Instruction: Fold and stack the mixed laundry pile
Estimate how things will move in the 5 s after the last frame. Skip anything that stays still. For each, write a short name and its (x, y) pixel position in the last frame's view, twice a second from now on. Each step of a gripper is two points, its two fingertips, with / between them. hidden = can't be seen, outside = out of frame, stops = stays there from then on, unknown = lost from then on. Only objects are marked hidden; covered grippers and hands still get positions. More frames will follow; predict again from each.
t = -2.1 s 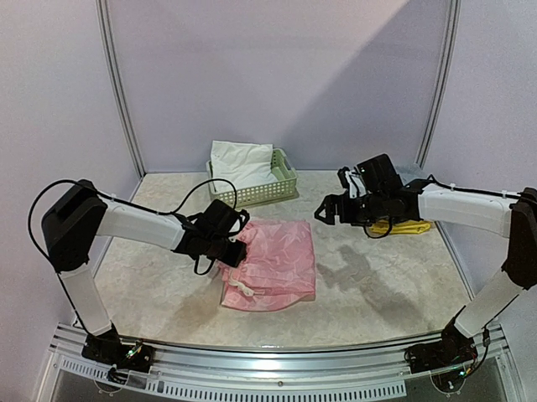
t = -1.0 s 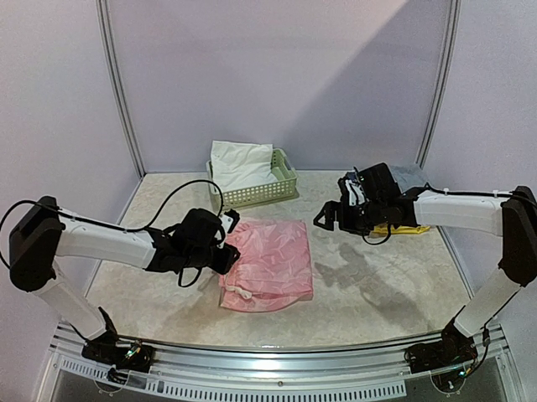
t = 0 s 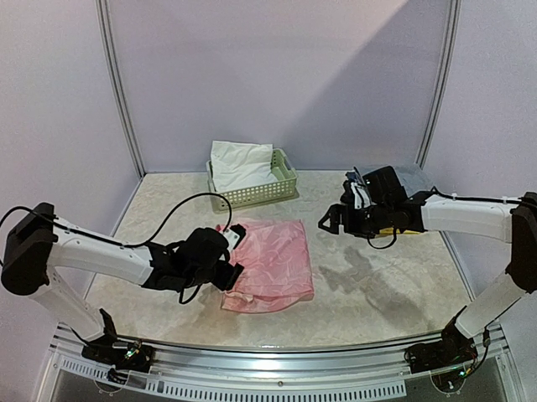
robot's left gripper: (225, 256)/(243, 269) (279, 254)/(294, 283) (296, 279)/(301, 306) (294, 276)/(297, 298) (288, 283)/(289, 283) (285, 270)/(285, 270) (286, 271)/(286, 271) (284, 271)/(284, 271) (285, 273)/(285, 273) (284, 270)/(296, 294) (281, 277)/(295, 311)
robot's right gripper: (320, 224)/(345, 229) (341, 224)/(368, 230) (352, 227)/(381, 233) (353, 227)/(381, 232) (348, 231)/(376, 237) (323, 231)/(343, 244) (297, 244)/(311, 260) (284, 250)/(293, 263) (280, 252)/(284, 257) (281, 253)/(281, 253) (296, 252)/(297, 252)

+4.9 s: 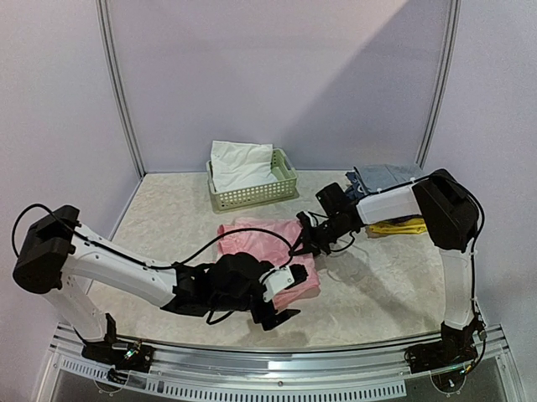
pink shorts: (268, 261) (293, 250) (320, 225) (343, 204) (360, 191) (364, 180) (377, 165) (380, 177) (383, 184) (390, 181) (392, 182)
robot's left gripper: (284, 277)/(298, 311) (265, 280)/(280, 312) (255, 283)/(271, 314) (255, 288)/(271, 317) (259, 296)/(273, 324) (267, 300)/(279, 328) (270, 304)/(282, 331) (271, 305)/(282, 332) (275, 304)/(287, 330) stops
robot's right gripper: (291, 254)/(292, 254) (316, 237)/(316, 237) (331, 204)/(332, 204) (354, 178)/(354, 178) (367, 164)/(368, 164) (377, 154)/(377, 154) (390, 139)/(391, 139) (398, 153)/(399, 152) (407, 165)/(408, 165) (414, 163)/(415, 162) (417, 167)/(419, 166)

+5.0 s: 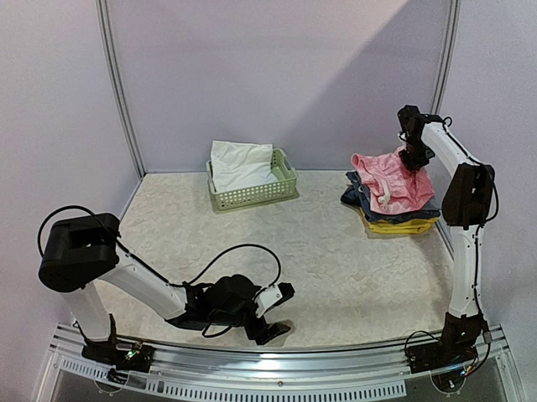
robot's left gripper: (276, 303)/(289, 329) (273, 304)/(286, 330) (266, 291)/(283, 316) (254, 275)/(274, 300) (247, 277)/(268, 301) (249, 273)/(271, 296) (243, 263)/(267, 286) (226, 244)/(256, 266) (209, 228)/(241, 246) (194, 220)/(226, 232) (202, 190)/(232, 198)
robot's right gripper: (417, 167)/(420, 165) (415, 169)/(436, 160) (400, 146)/(426, 141) (386, 153)/(409, 154) (392, 164)/(415, 170) (397, 168)/(421, 176) (397, 156)/(423, 163) (380, 155)/(408, 158) (363, 169)/(393, 170) (358, 179)/(387, 181) (357, 187)/(386, 188)

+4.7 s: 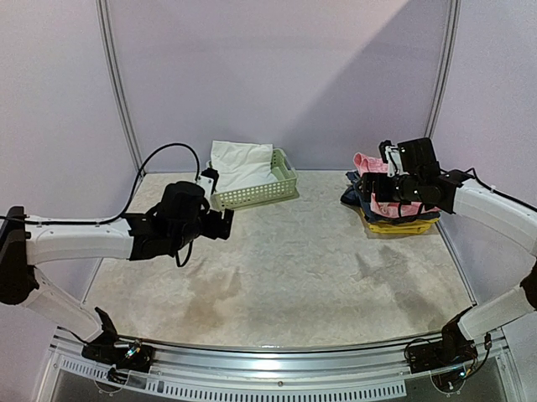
white garment: (242, 167) (242, 167) (242, 167) (242, 167) (235, 170) (227, 173) (220, 176) (219, 176) (220, 175) (225, 171) (244, 154)
green plastic basket: (252, 180) (252, 180) (252, 180) (252, 180) (245, 182) (239, 184) (232, 186) stops
robot's left gripper: (199, 203)/(232, 213) (203, 170)/(228, 175) (211, 162)/(227, 164) (211, 166)/(224, 167) (210, 165)/(222, 165) (196, 172)/(209, 173) (177, 182)/(190, 185) (178, 165)/(198, 167) (192, 167)/(196, 167) (205, 159)/(205, 159) (229, 125)/(229, 125)

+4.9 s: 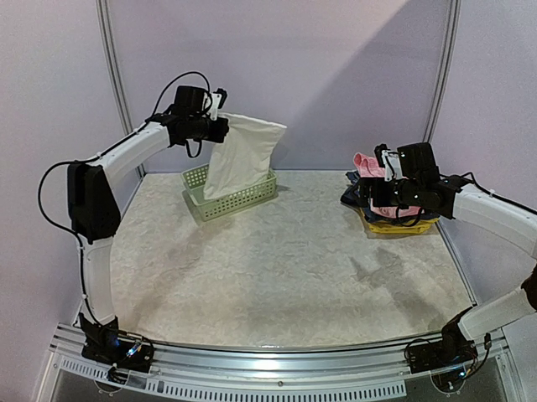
white garment: (243, 155) (258, 147) (258, 197) (253, 227) (251, 234) (249, 237) (248, 238) (248, 238) (251, 240) (267, 235) (274, 223)
robot's left gripper: (227, 129)/(227, 130) (241, 100)/(242, 100) (252, 152)/(252, 152) (251, 199)/(251, 199) (231, 213)/(231, 214) (227, 220)/(228, 220) (228, 221)/(228, 221) (229, 221)/(229, 221) (231, 219)/(235, 220) (210, 207)/(236, 217) (226, 195)/(249, 211)
robot's right gripper: (351, 192)/(379, 191) (357, 183)/(386, 183) (368, 176)/(397, 177) (346, 189)/(368, 186) (279, 224)/(298, 215) (258, 226)/(272, 221) (248, 234)/(259, 228) (251, 235)/(253, 233) (269, 220)/(269, 220) (279, 202)/(279, 202) (285, 176)/(285, 176)

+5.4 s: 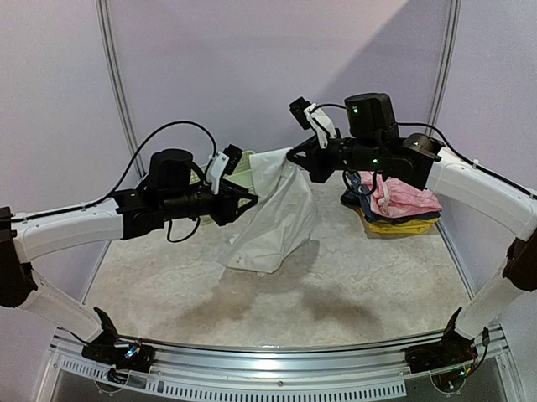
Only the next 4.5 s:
white garment: (274, 214) (276, 210) (278, 212) (262, 197) (237, 172) (258, 214) (266, 243) (269, 253) (271, 259) (272, 260)
robot's left gripper: (249, 193)/(257, 200) (259, 198)/(267, 206) (270, 201)/(270, 201) (225, 151)/(225, 151) (187, 84)/(187, 84) (210, 120)/(210, 120) (239, 199)/(239, 199) (203, 195)/(224, 200) (222, 207)/(232, 209) (208, 205)/(218, 207)
robot's right gripper: (287, 156)/(287, 156) (290, 151)/(291, 151) (291, 151)/(291, 151) (301, 151)/(301, 151) (287, 108)/(288, 108) (300, 138)/(301, 138) (318, 199)/(319, 199) (352, 235)/(353, 235) stops

